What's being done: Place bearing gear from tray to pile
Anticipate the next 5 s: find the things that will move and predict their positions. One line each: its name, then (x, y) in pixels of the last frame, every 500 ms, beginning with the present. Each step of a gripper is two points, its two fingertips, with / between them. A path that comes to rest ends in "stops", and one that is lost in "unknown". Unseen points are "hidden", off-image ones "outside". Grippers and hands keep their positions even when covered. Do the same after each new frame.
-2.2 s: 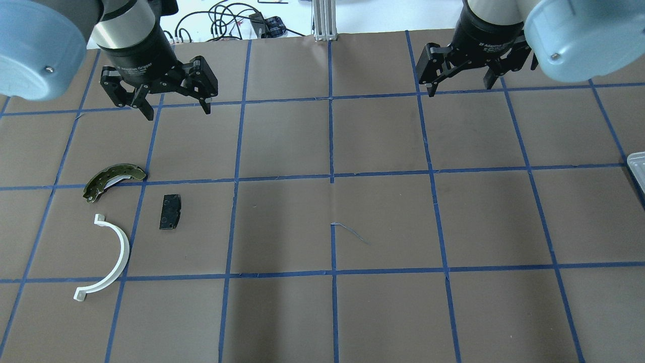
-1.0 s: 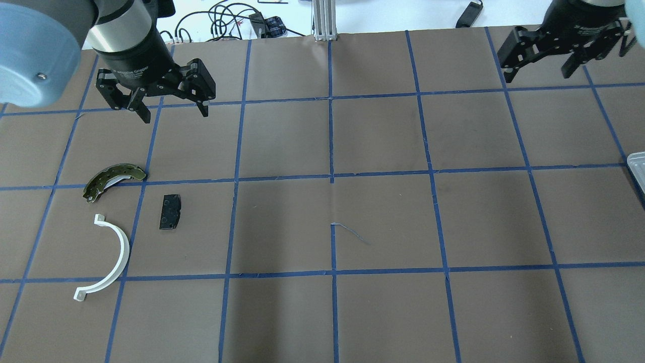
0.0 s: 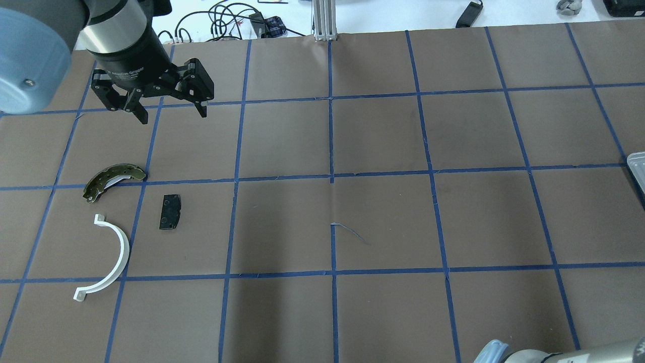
small black bearing gear: hidden hidden hidden hidden hidden hidden hidden hidden hidden (464, 170) (381, 191)
robot's left gripper: (149, 119)/(202, 113) (150, 119)/(203, 113) (149, 119)/(203, 112) (150, 119)/(203, 114) (154, 119)/(206, 116) (156, 123)/(208, 120) (152, 125)/(205, 123) (144, 131)/(198, 130) (147, 133)/(200, 134) (149, 127)/(201, 130) (151, 129)/(203, 131)
robot's right gripper: outside outside outside outside outside outside outside outside (608, 171)/(620, 172) (471, 167)/(481, 169) (376, 188)/(386, 189)

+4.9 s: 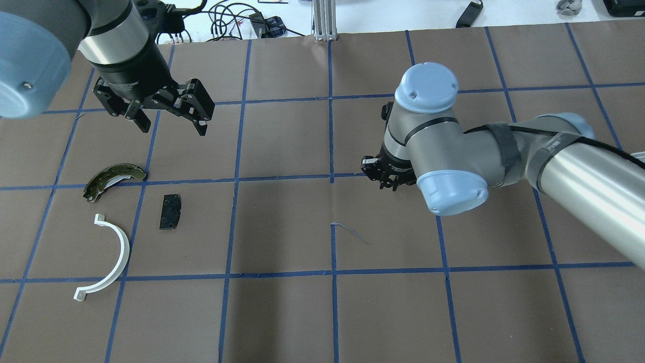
small black bearing gear: (388, 189) (329, 208) (304, 217) (304, 217) (304, 217) (304, 217) (304, 217) (304, 217) (304, 216) (298, 212) (254, 200)
robot's left gripper: (151, 129)/(203, 131) (152, 129)/(203, 132) (154, 130)/(205, 133) (164, 133)/(213, 135) (231, 175)/(274, 176) (268, 210)/(305, 212) (284, 214)/(320, 216) (287, 212)/(322, 215) (297, 216)/(312, 217) (295, 210)/(306, 211) (254, 199)/(266, 199)
robot's right gripper: (384, 185)/(394, 186) (322, 207)/(332, 208) (299, 206)/(323, 211) (344, 169)/(381, 170) (425, 146)/(463, 140) (532, 141)/(572, 130) (628, 155)/outside outside outside outside outside

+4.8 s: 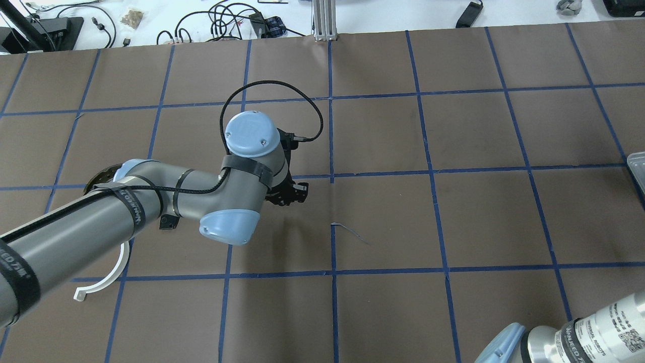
small black bearing gear: (282, 203) (211, 197) (155, 198) (140, 209) (146, 213) (152, 217) stops
small black bearing gear: hidden hidden hidden hidden (629, 145) (526, 141) (411, 164) (351, 187) (325, 204) (318, 208) (317, 209)
robot's left gripper: (279, 202)/(291, 202) (209, 195)/(221, 196) (153, 198)/(165, 199) (137, 209)/(148, 210) (142, 213)/(152, 214) (141, 212)/(156, 213) (133, 194)/(164, 197) (136, 164)/(169, 167) (147, 138)/(185, 140) (147, 134)/(193, 136) (160, 150)/(211, 150)
robot's right gripper: outside outside outside outside (640, 150)/outside (516, 140)/(527, 139) (405, 163)/(415, 163) (344, 185)/(354, 186) (323, 202)/(334, 203) (311, 198)/(344, 202) (359, 163)/(398, 166)

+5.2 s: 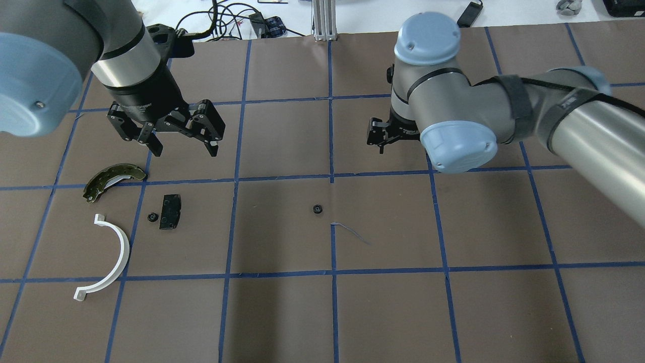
small black bearing gear: (317, 209) (317, 209) (317, 209) (317, 209) (317, 209) (317, 209) (317, 209) (299, 204) (271, 198) (244, 191) (175, 185)
robot's left gripper: (163, 153)/(214, 152) (208, 155)/(254, 156) (273, 180)/(314, 182) (292, 205)/(329, 207) (295, 212)/(328, 213) (301, 208)/(332, 207) (307, 207)/(330, 207) (314, 206)/(323, 206) (300, 197)/(310, 198) (245, 189)/(254, 190) (169, 181)/(177, 184)
robot's right gripper: (382, 151)/(424, 152) (414, 100)/(466, 98) (434, 95)/(488, 83) (443, 125)/(500, 112) (459, 120)/(516, 113) (466, 121)/(524, 117) (467, 124)/(525, 119) (468, 122)/(525, 117) (464, 120)/(518, 112) (458, 102)/(512, 94) (449, 106)/(502, 95)

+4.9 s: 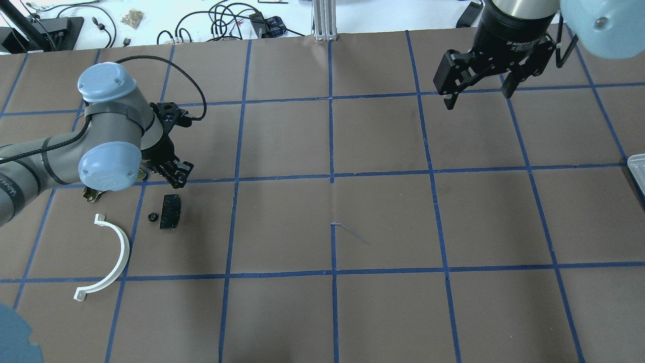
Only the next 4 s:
small black bearing gear: (178, 185) (153, 187) (154, 191) stops
robot's left gripper: (175, 182)/(183, 184) (149, 184)/(157, 186) (151, 187)/(159, 190) (148, 186)/(163, 191) (137, 175)/(164, 183) (137, 149)/(169, 154) (163, 119)/(211, 120) (167, 130)/(221, 128) (165, 139)/(219, 136)
robot's right gripper: (449, 106)/(502, 95) (459, 110)/(513, 97) (465, 112)/(520, 98) (460, 108)/(515, 95) (458, 111)/(512, 99) stops

